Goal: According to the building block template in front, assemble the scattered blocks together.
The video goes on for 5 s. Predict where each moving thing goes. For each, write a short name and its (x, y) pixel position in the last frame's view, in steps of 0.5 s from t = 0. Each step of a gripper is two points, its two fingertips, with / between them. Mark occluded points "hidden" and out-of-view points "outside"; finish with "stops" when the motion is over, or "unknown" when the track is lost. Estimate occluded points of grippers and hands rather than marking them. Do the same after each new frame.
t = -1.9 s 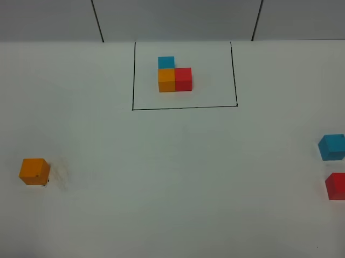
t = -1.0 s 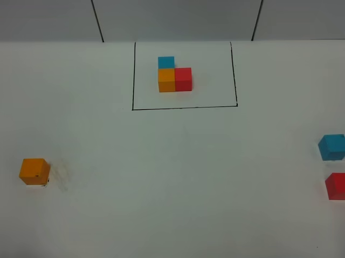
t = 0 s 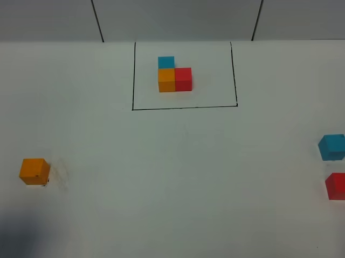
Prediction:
left gripper: outside outside (11, 164)/(0, 166) (25, 160)/(0, 162) (34, 160)/(0, 162) (36, 165)/(0, 166) (44, 168)/(0, 169) (50, 173)/(3, 175) (49, 175)/(7, 177) (47, 176)/(11, 177) (43, 174)/(15, 172)

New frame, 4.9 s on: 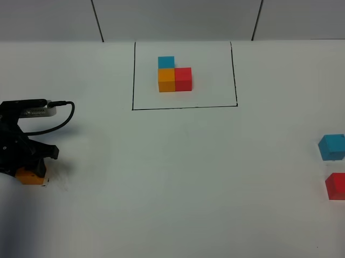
orange cube: (31, 171) (41, 153) (103, 140) (155, 136) (165, 154) (172, 157) (172, 159) stops
left gripper: (42, 177)/(13, 175) (51, 159)/(25, 154) (106, 151)/(95, 136) (153, 149)/(153, 129) (164, 166)/(165, 146) (171, 170)/(172, 149) (172, 171)/(172, 150) (171, 176)/(172, 149) (169, 184)/(171, 142) (158, 174)/(160, 128) (74, 153)/(69, 106)

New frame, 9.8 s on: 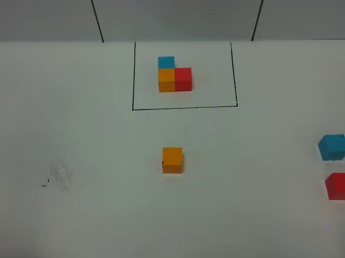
red cube: (339, 186) (339, 186) (339, 186) (339, 186) (339, 186) (339, 186) (339, 186) (339, 186) (339, 186) (336, 179) (331, 169)
right gripper: outside outside outside outside (331, 177)/(344, 177) (322, 184)/(344, 184) (318, 189)/(344, 188) (318, 192)/(344, 191) (326, 192)/(344, 191) (326, 185)/(344, 181) (322, 175)/(342, 168)

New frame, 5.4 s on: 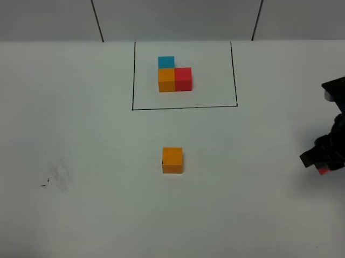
red cube: (327, 161) (284, 140) (230, 124) (212, 133) (207, 141) (204, 144) (201, 147) (199, 150) (197, 153) (195, 157) (193, 158)
right gripper: (319, 167)/(340, 158) (279, 147)/(293, 134) (229, 136)/(232, 117) (212, 145)/(213, 125) (207, 153)/(207, 133) (204, 156)/(204, 136) (201, 160)/(201, 139) (199, 163)/(199, 142) (197, 165)/(197, 145) (195, 168)/(195, 148) (193, 169)/(194, 149)

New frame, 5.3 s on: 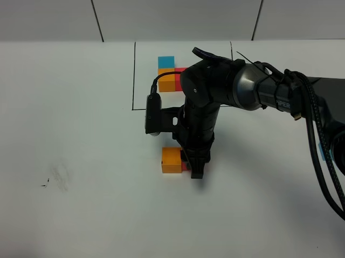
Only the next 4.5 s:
right gripper: (192, 169)/(193, 149) (192, 171)/(192, 151) (191, 174)/(192, 149) (190, 177)/(193, 145) (190, 161)/(206, 124) (264, 127)/(301, 109) (324, 117)/(344, 111) (327, 130)/(344, 127) (317, 147)/(344, 144) (313, 155)/(344, 152)

